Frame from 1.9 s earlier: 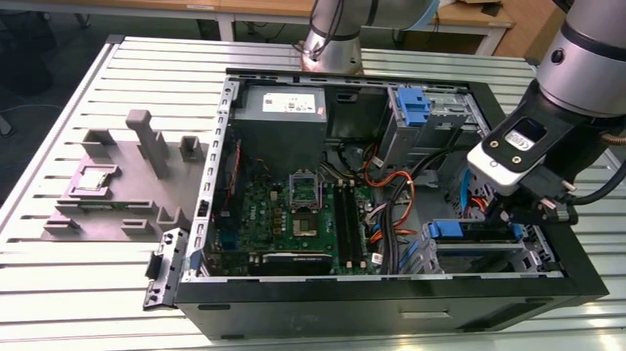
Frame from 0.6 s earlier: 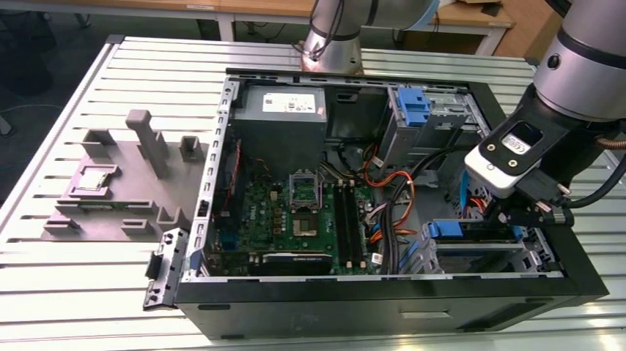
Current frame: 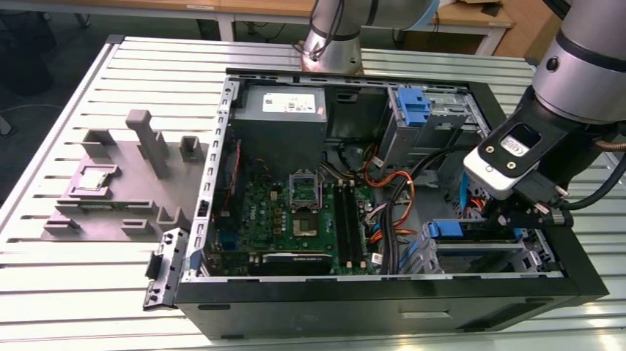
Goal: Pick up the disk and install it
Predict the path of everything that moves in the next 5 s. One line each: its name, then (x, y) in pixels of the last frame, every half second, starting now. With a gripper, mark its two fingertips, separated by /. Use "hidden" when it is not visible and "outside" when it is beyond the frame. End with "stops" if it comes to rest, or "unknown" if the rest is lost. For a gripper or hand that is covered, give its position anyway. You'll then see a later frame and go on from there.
black robot gripper: (483, 226)/(488, 229) (486, 222)/(491, 225) (489, 219)/(494, 221) (492, 215)/(497, 218) (492, 215)/(497, 218) (492, 215)/(497, 218) (492, 215)/(497, 218) (492, 214)/(497, 216) (492, 211)/(498, 214) stops

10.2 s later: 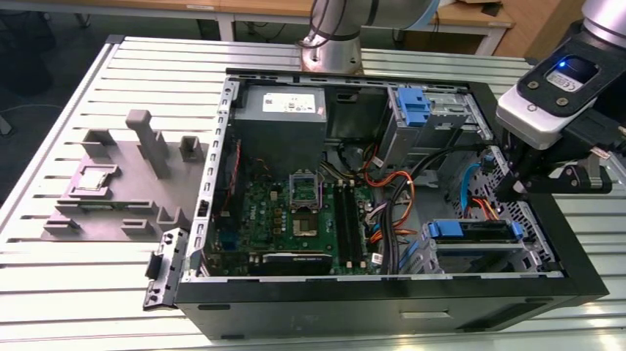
black robot gripper: (496, 197)/(502, 200) (494, 197)/(499, 200) (491, 197)/(497, 200) (491, 196)/(497, 199) (491, 195)/(497, 198) (489, 190)/(495, 193) (485, 181)/(491, 184) (483, 176)/(489, 179) (481, 171)/(487, 174) (479, 164)/(485, 167) (477, 157)/(483, 160)

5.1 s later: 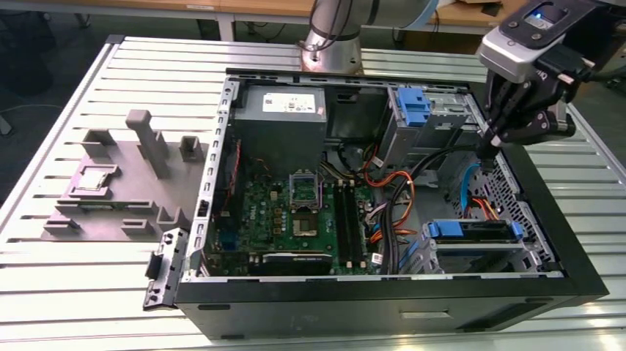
black robot gripper: (476, 156)/(482, 159) (478, 159)/(484, 162) (479, 163)/(485, 166) (480, 166)/(486, 169) (480, 170)/(486, 173) (479, 174)/(485, 176) (479, 177)/(485, 180) (478, 181)/(484, 184) (478, 183)/(484, 186) stops

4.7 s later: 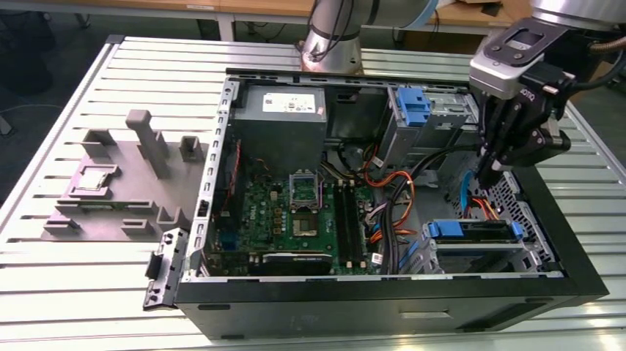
black robot gripper: (478, 185)/(484, 188) (480, 187)/(486, 190) (480, 188)/(486, 191) (480, 188)/(486, 191) (474, 189)/(480, 192) (468, 190)/(473, 193) (463, 190)/(468, 193) stops

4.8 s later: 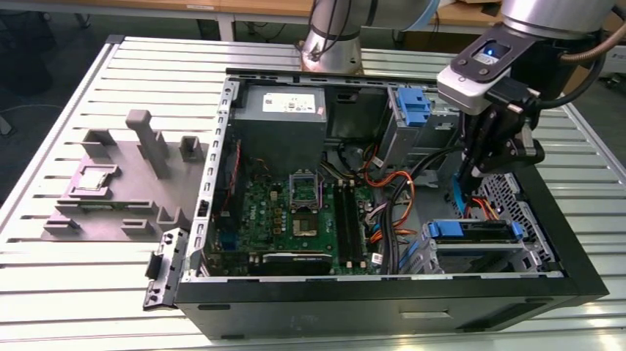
black robot gripper: (460, 191)/(466, 194) (461, 193)/(466, 196) (461, 194)/(467, 197) (462, 196)/(468, 199) (463, 198)/(469, 200) (463, 199)/(469, 202) (464, 200)/(470, 203) (464, 202)/(470, 205) (465, 203)/(471, 206) stops

